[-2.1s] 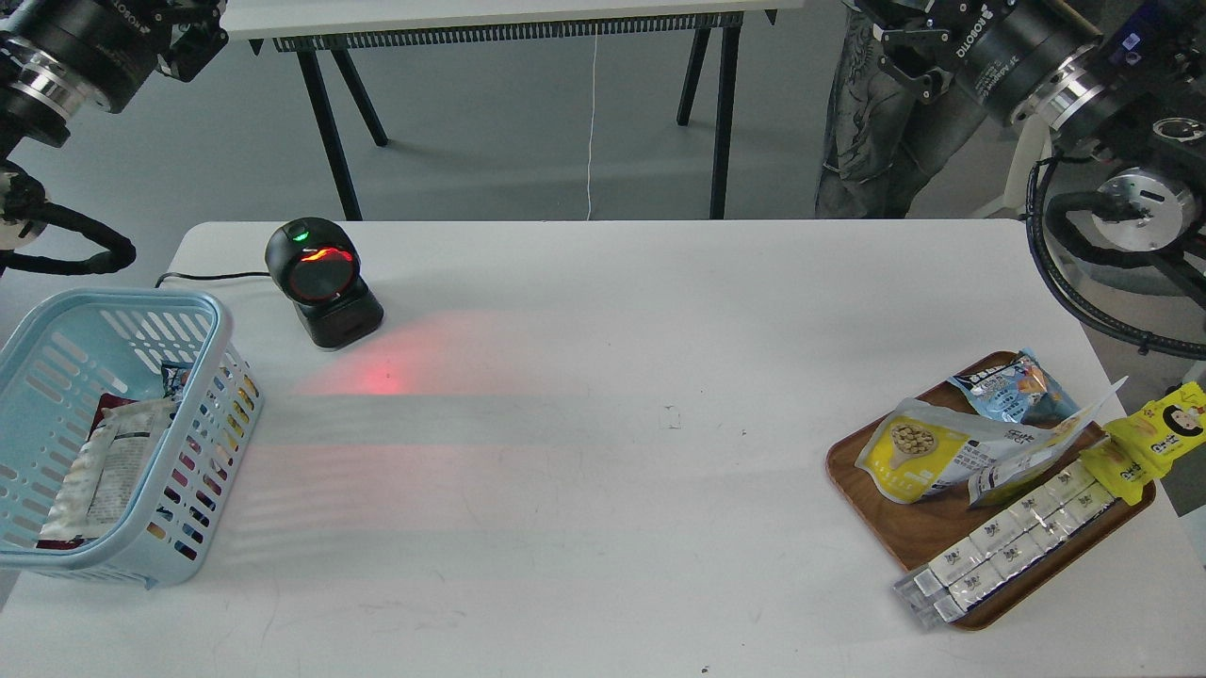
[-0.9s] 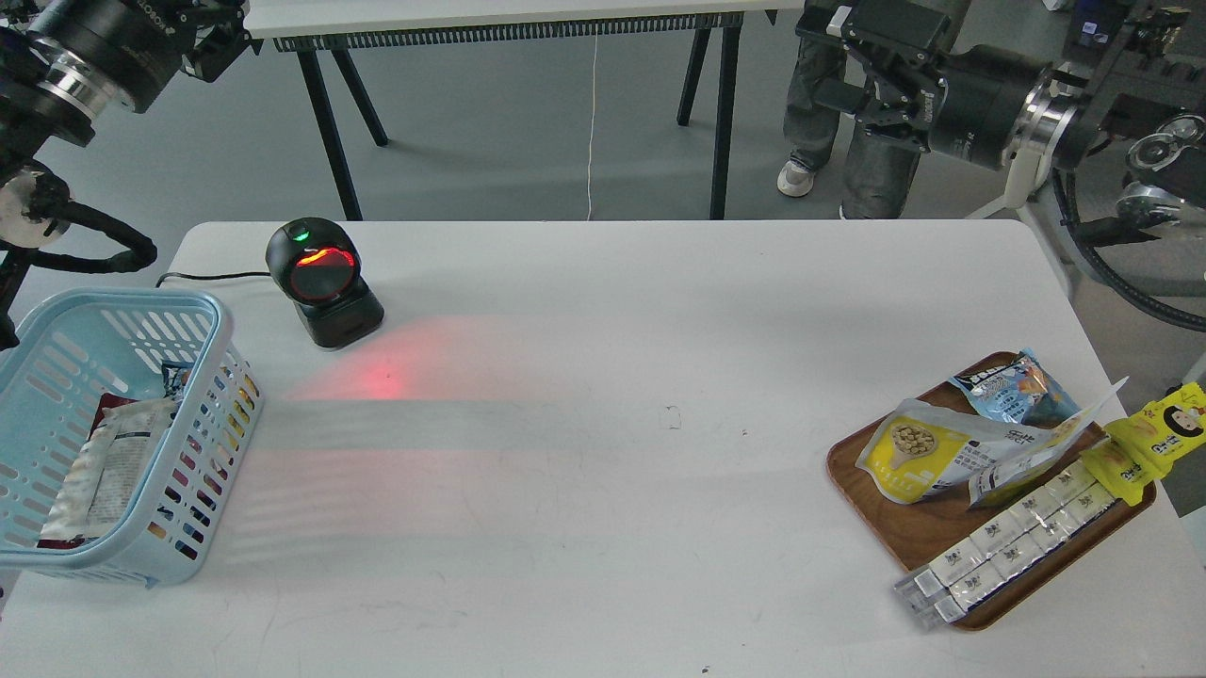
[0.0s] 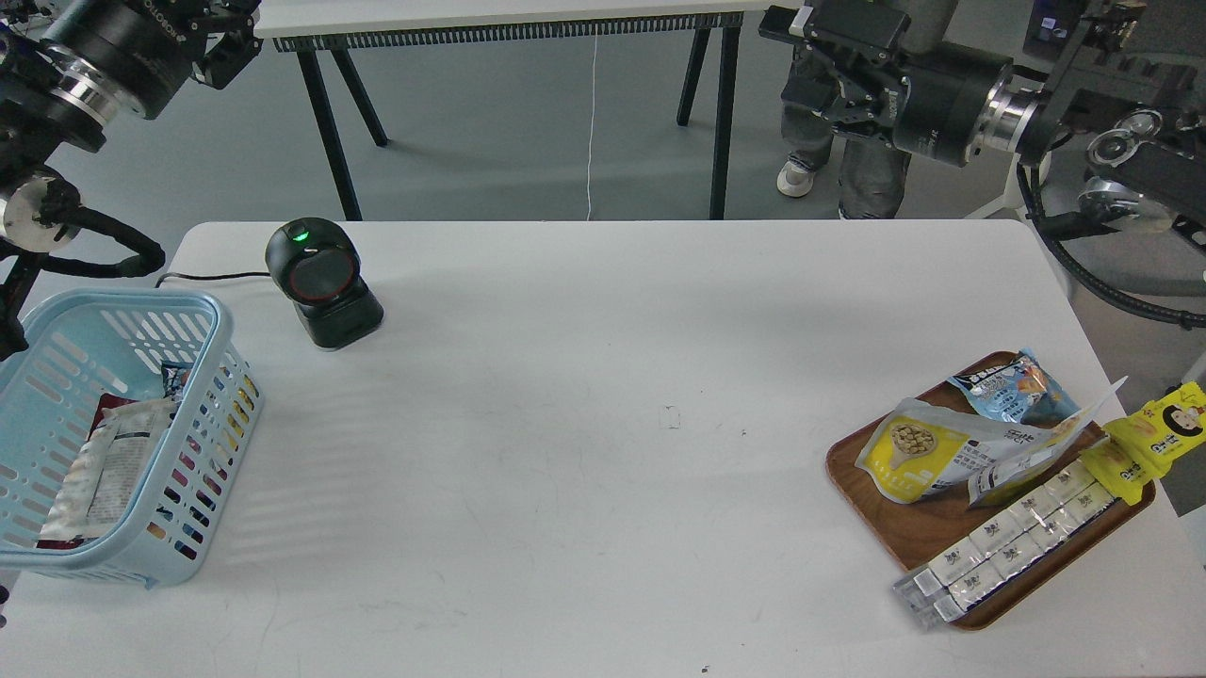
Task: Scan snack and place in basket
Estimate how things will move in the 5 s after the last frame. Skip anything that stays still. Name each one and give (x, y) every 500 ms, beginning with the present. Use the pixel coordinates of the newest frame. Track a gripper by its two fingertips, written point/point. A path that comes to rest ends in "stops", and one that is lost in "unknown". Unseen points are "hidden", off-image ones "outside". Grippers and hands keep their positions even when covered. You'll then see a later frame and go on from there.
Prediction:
yellow and white snack pouch: (937, 448) (937, 448) (937, 448) (937, 448) (937, 448) (937, 448) (934, 445) (926, 434) (903, 406) (760, 352) (659, 400)
left gripper: (268, 0)/(192, 0) (262, 0)/(187, 0) (278, 5)/(201, 0) (316, 17)/(233, 0) (324, 17)/(241, 0) (322, 17)/(239, 0) (313, 17)/(231, 0) (312, 17)/(229, 0) (311, 19)/(228, 0) (326, 22)/(246, 0) (327, 24)/(248, 0)
right gripper: (761, 24)/(799, 17) (748, 39)/(786, 38) (784, 265)/(828, 209) (871, 376)/(906, 286) (941, 457)/(964, 368) (950, 443)/(967, 382) (941, 427)/(952, 404) (934, 412)/(942, 403) (914, 387)/(922, 379) (775, 329)/(783, 322) (664, 374)/(671, 364)

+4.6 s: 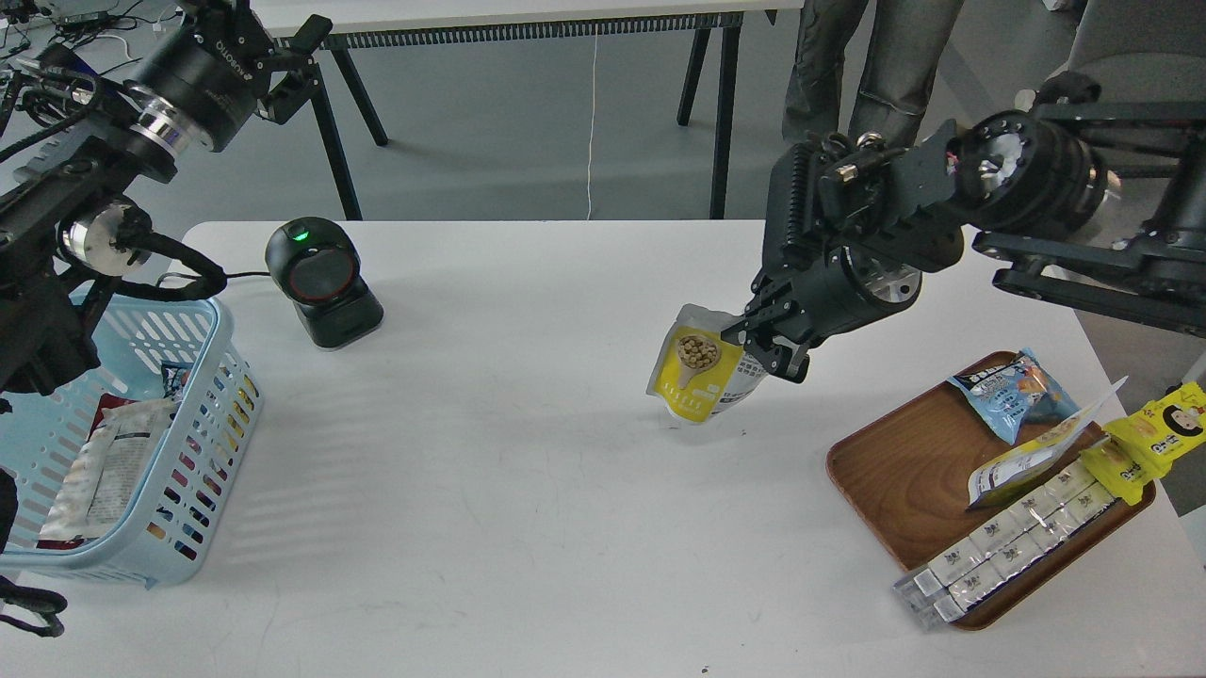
yellow and white snack pouch: (709, 362) (639, 415) (602, 444) stops
left gripper: (326, 23)/(247, 0) (327, 25)/(248, 0) (327, 22)/(246, 0) (307, 10)/(224, 0) (297, 6)/(214, 0) (444, 37)/(377, 28) (628, 99)/(579, 77) (638, 306)/(601, 231) (622, 401)/(599, 314) (617, 417)/(595, 336) (621, 432)/(601, 361)
right gripper: (722, 337)/(729, 328) (640, 390)/(646, 379) (580, 432)/(586, 399) (546, 291)/(584, 224) (646, 54)/(688, 38) (791, 0)/(863, 0) (936, 0)/(1045, 0) (963, 15)/(1079, 0) (972, 31)/(1088, 0) stops

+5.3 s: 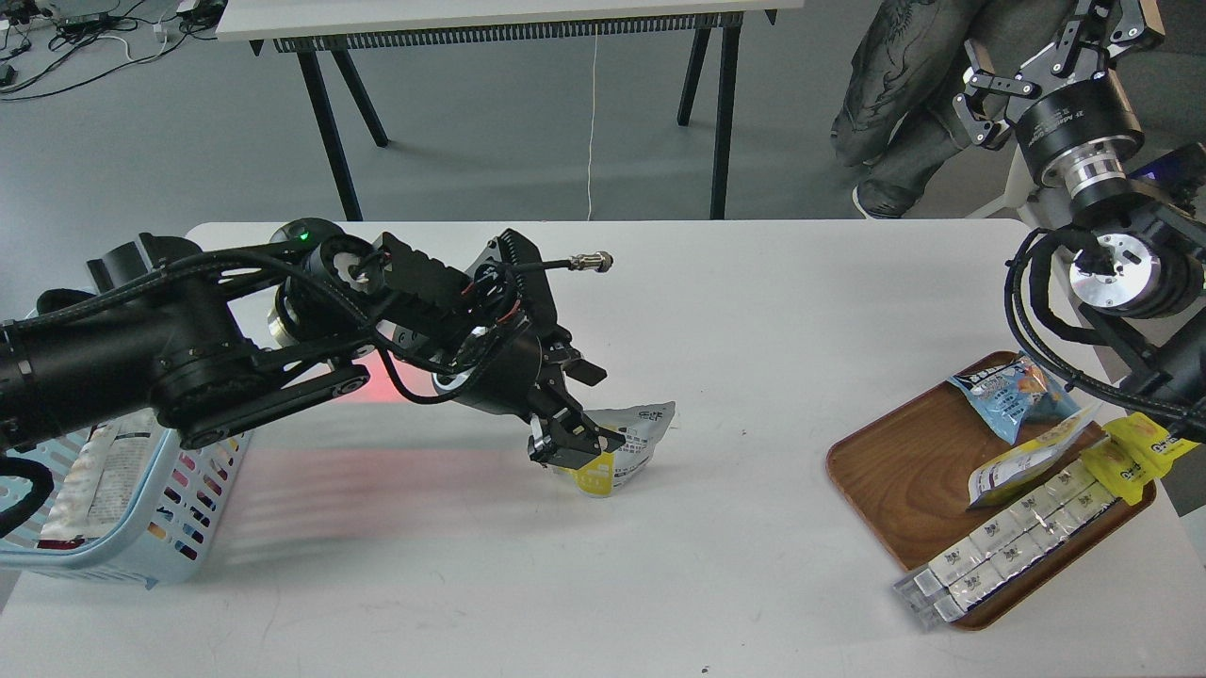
yellow and white snack pouch: (603, 444) (602, 439) (600, 432) (575, 412) (496, 362) (416, 313) (403, 319) (395, 330) (407, 306) (398, 299) (380, 295)
left gripper: (624, 441)/(605, 375) (612, 434)/(597, 391) (603, 417)/(592, 398) (574, 393)/(564, 384) (496, 345)/(486, 335) (418, 296)/(408, 287) (404, 300)/(394, 293) (396, 312)/(387, 304) (407, 287)/(397, 279) (395, 280)/(385, 273) (377, 275)/(368, 268)

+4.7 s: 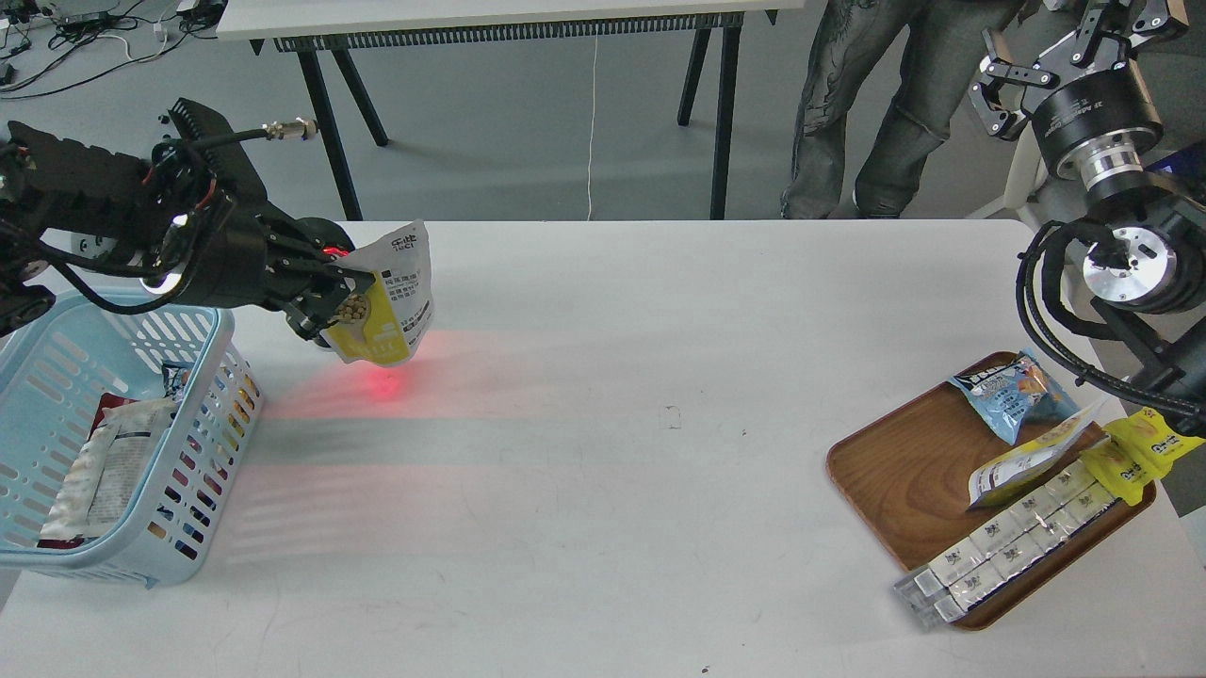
yellow and white snack pouch: (375, 298) (385, 292) (394, 286) (319, 249) (143, 289) (52, 344) (45, 392) (40, 418) stops
left gripper: (373, 279)/(364, 271) (381, 272)/(372, 265) (389, 265)/(380, 258) (312, 228)/(303, 221) (131, 271)/(122, 263) (33, 315)/(22, 305) (49, 307)/(26, 286) (58, 303)/(28, 275) outside (399, 0)/(337, 0) (331, 0)/(264, 0)
right gripper: (989, 30)/(1104, 0) (993, 29)/(1107, 0) (997, 29)/(1110, 0) (999, 28)/(1112, 0) (1003, 30)/(1116, 0) (1004, 30)/(1117, 0) (1003, 30)/(1116, 0) (998, 28)/(1111, 0) (932, 32)/(1033, 0) (815, 52)/(896, 0) (830, 31)/(911, 0)

